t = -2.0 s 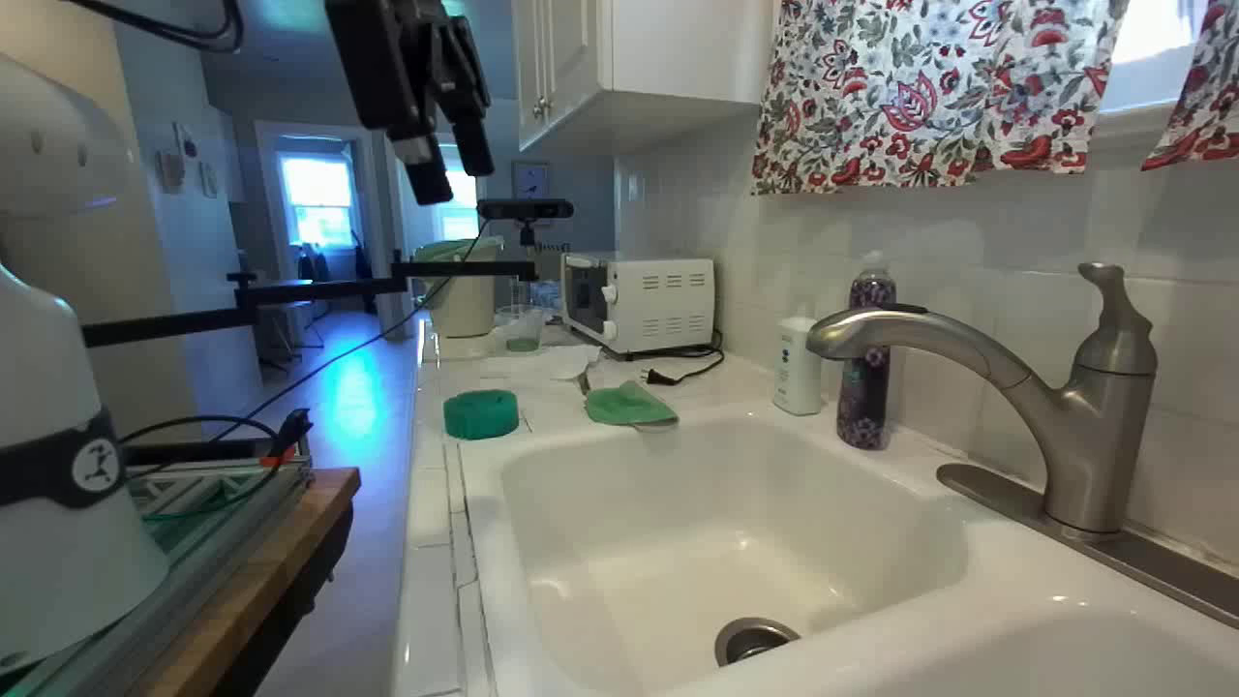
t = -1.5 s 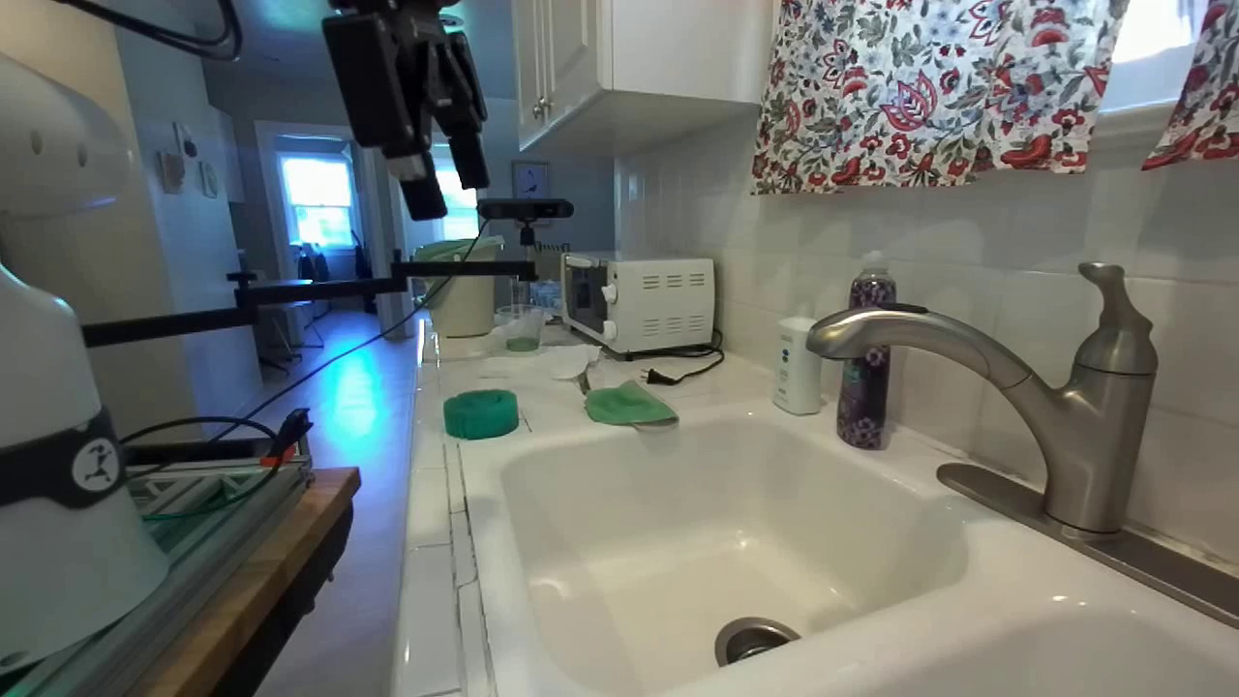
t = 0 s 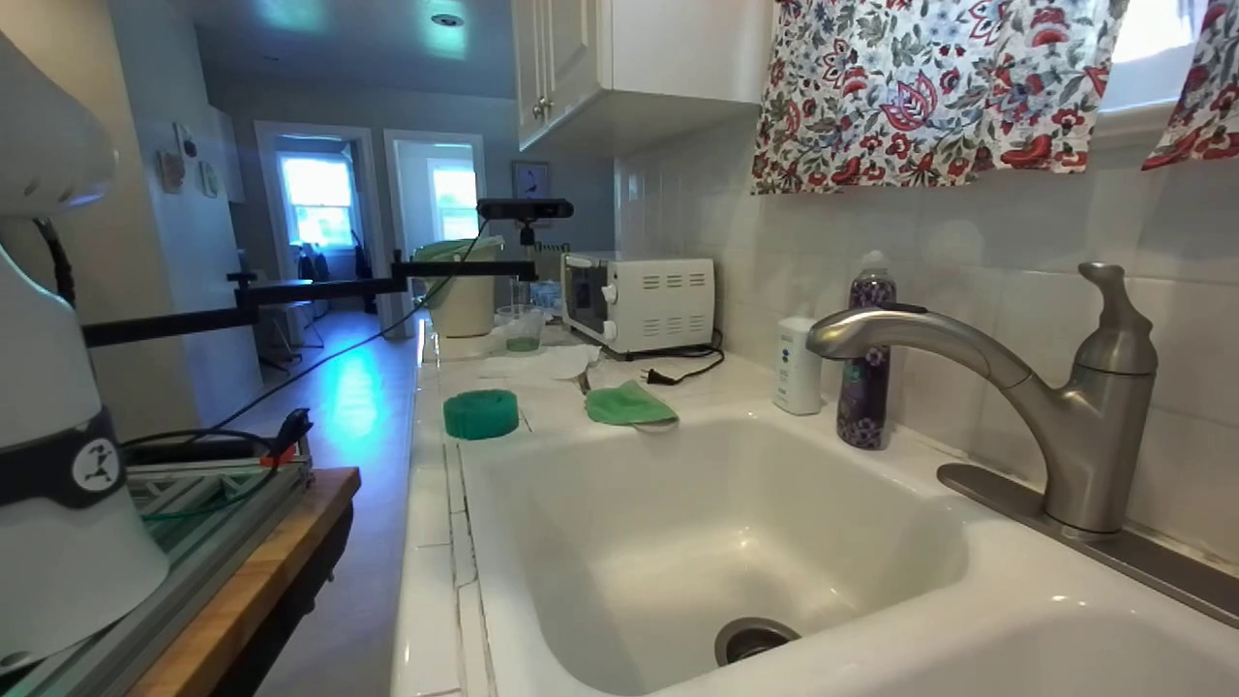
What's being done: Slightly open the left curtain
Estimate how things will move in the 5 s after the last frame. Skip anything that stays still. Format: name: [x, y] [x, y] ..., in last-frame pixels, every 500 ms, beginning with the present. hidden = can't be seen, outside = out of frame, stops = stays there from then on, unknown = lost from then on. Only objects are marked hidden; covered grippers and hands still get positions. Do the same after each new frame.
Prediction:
floral curtain: [929, 77] [929, 77] [929, 77] [929, 77] [929, 77] [929, 77] [934, 77] [946, 75] [939, 74] [919, 74] [902, 74]

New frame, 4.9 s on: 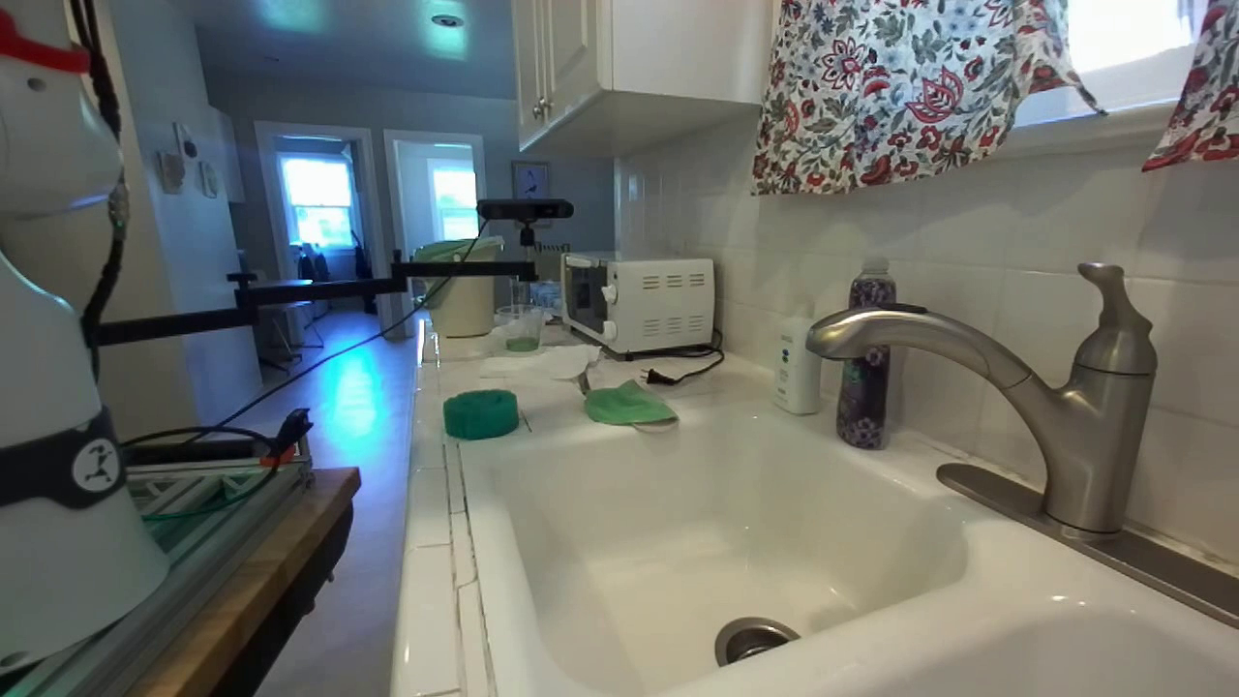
floral curtain: [904, 74] [895, 74] [882, 75] [868, 76] [853, 77] [834, 77] [817, 77] [821, 79] [837, 81] stops

